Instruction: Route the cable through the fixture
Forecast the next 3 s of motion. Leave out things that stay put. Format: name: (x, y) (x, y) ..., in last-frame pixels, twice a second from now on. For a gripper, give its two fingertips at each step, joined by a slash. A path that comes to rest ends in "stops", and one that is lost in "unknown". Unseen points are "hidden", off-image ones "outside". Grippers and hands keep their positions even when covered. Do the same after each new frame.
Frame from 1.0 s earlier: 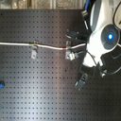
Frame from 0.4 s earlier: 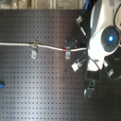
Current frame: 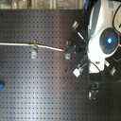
robot's right gripper: (88, 52)/(88, 51) (89, 55)/(89, 53) (93, 51)/(93, 50) (92, 52)/(92, 51) (91, 54)/(90, 53) (90, 55)/(90, 54) (90, 53)/(90, 52)

